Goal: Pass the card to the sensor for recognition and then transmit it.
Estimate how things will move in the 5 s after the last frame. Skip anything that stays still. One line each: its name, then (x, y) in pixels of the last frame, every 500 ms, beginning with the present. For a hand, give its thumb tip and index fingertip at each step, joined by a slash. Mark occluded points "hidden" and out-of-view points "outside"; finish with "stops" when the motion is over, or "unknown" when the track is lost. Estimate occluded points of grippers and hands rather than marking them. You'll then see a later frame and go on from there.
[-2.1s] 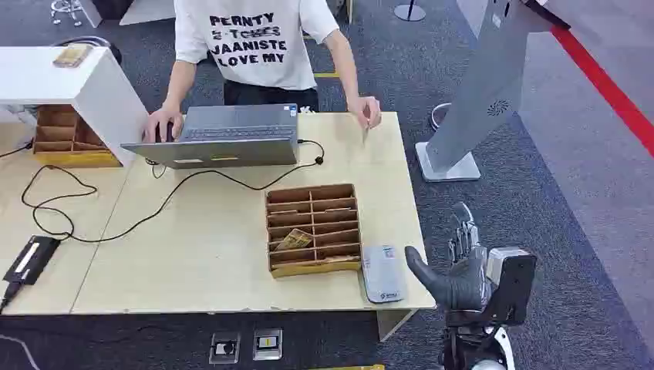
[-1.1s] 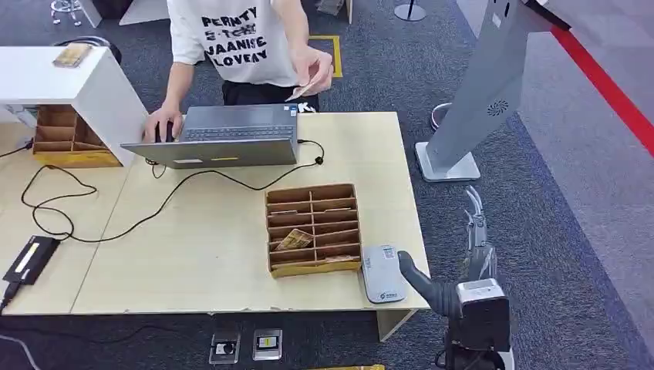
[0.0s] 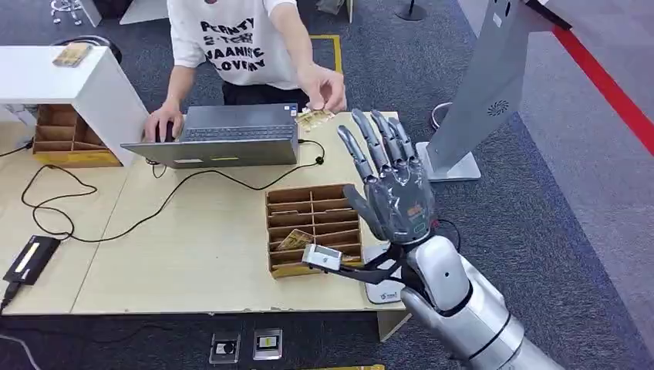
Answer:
yellow printed card: (315, 119) (318, 135) (322, 151) (326, 167) (349, 156) (370, 153) (387, 179) (403, 204) (406, 221) (399, 231) (398, 238)
robot hand: (347, 188)/(341, 128) (343, 183)/(334, 137) (338, 179)/(326, 146) (333, 174)/(319, 155) (356, 162)/(345, 145) (377, 158)/(370, 141) (392, 184)/(387, 166) (408, 210)/(404, 190) (410, 226)/(406, 207) (403, 237)/(397, 219) (402, 244)/(396, 227)
human hand on the right: (318, 106)/(329, 109) (324, 118)/(337, 121) (329, 129)/(345, 132) (335, 141)/(353, 143) (340, 141)/(354, 143) (345, 141)/(356, 143) (346, 143)/(357, 145) (348, 145)/(358, 147) stops

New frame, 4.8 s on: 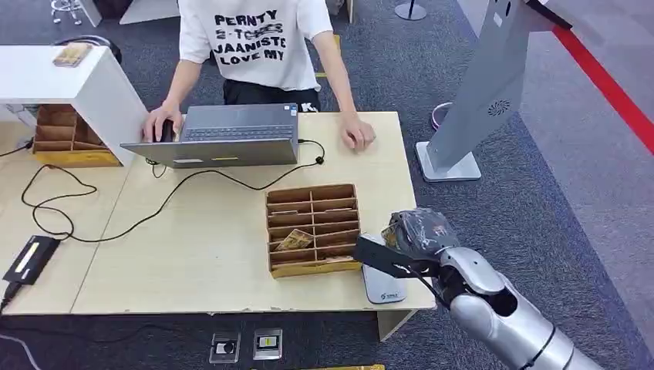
yellow printed card: (395, 237) (403, 240) (407, 246) (411, 252) (411, 255) (405, 249) (397, 251) (389, 256) (389, 259) (395, 260) (395, 258)
robot hand: (400, 243)/(392, 226) (406, 246)/(401, 229) (410, 253)/(405, 235) (415, 259)/(410, 242) (415, 261)/(409, 244) (409, 256)/(405, 237) (401, 257)/(394, 239) (393, 261)/(385, 242) (393, 264)/(385, 245) (399, 265)/(392, 246) (399, 263)/(393, 245)

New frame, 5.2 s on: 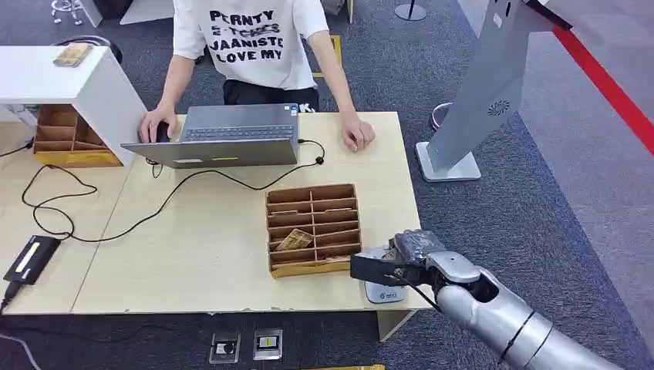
yellow printed card: (393, 257) (390, 256) (386, 255) (379, 253) (379, 250) (389, 239) (404, 216) (402, 195) (372, 173) (334, 142) (331, 123)
robot hand: (398, 262)/(391, 244) (394, 261)/(388, 243) (391, 260)/(384, 243) (384, 258)/(377, 240) (384, 256)/(377, 238) (394, 245)/(388, 227) (409, 222)/(405, 203) (409, 201)/(407, 180) (381, 177)/(375, 155) (343, 145)/(334, 120) (340, 127)/(332, 102)
human hand on the right: (354, 148)/(361, 146) (354, 148)/(361, 146) (354, 148)/(361, 146) (354, 148)/(361, 146) (354, 148)/(361, 146) (354, 148)/(361, 146) (354, 148)/(361, 146) (353, 148)/(360, 146) (346, 141)/(355, 141) (321, 115)/(335, 117) (320, 114)/(332, 117)

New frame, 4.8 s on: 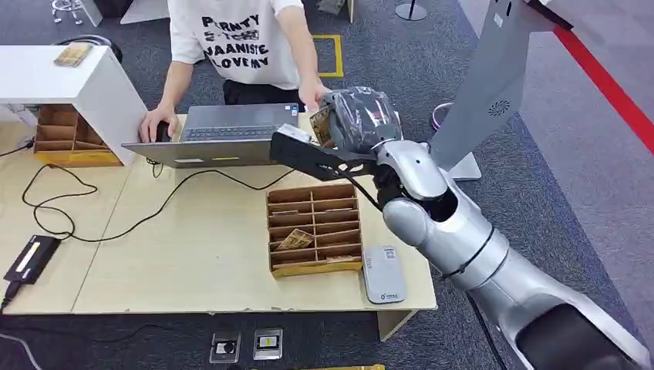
yellow printed card: (324, 127) (342, 119) (332, 132) hidden hidden (354, 130) (351, 135) (351, 131) (356, 127) (363, 126) (353, 139)
robot hand: (333, 130)/(324, 104) (352, 123)/(344, 99) (347, 141)/(335, 98) (333, 160)/(328, 95) (323, 186)/(319, 108) (326, 226)/(325, 148) (315, 263)/(298, 202) (307, 282)/(287, 235) (312, 288)/(291, 249) (338, 281)/(321, 243) (372, 296)/(362, 240)
human hand on the right: (313, 112)/(326, 116) (331, 117)/(342, 119) (333, 137)/(342, 130) (347, 113)/(358, 116) (345, 126)/(358, 129) (346, 133)/(363, 137) (346, 132)/(359, 140) (346, 130)/(359, 138) (352, 136)/(362, 137) (354, 137)/(361, 138) (346, 135)/(355, 135)

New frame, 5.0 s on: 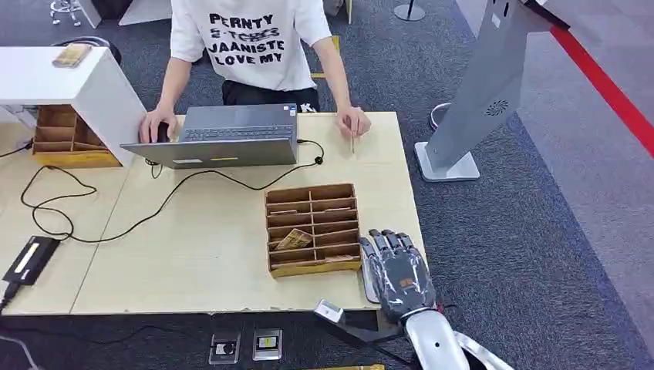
robot hand: (372, 296)/(362, 240) (360, 291)/(349, 248) (334, 283)/(324, 248) (320, 279)/(309, 246) (321, 280)/(309, 248) (327, 280)/(317, 249) (329, 275)/(319, 243) (334, 267)/(325, 237) (339, 267)/(330, 237) (345, 268)/(338, 241) (347, 270)/(338, 242)

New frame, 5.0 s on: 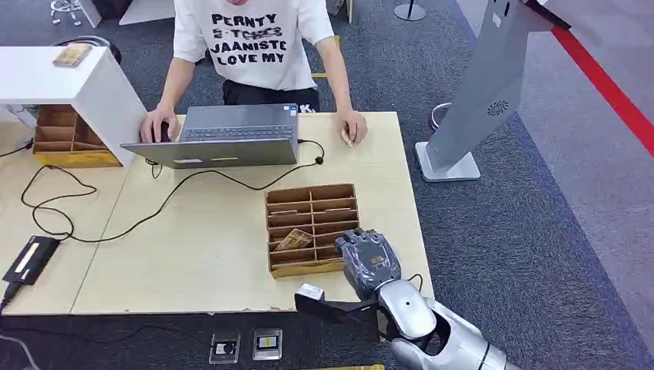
robot hand: (347, 270)/(338, 242) (344, 270)/(335, 247) (343, 270)/(334, 249) (345, 271)/(336, 247) (345, 272)/(336, 249) (342, 271)/(333, 251) (342, 270)/(334, 250) (342, 269)/(335, 249) (343, 270)/(336, 249) (345, 270)/(338, 248) (357, 241)/(353, 220)

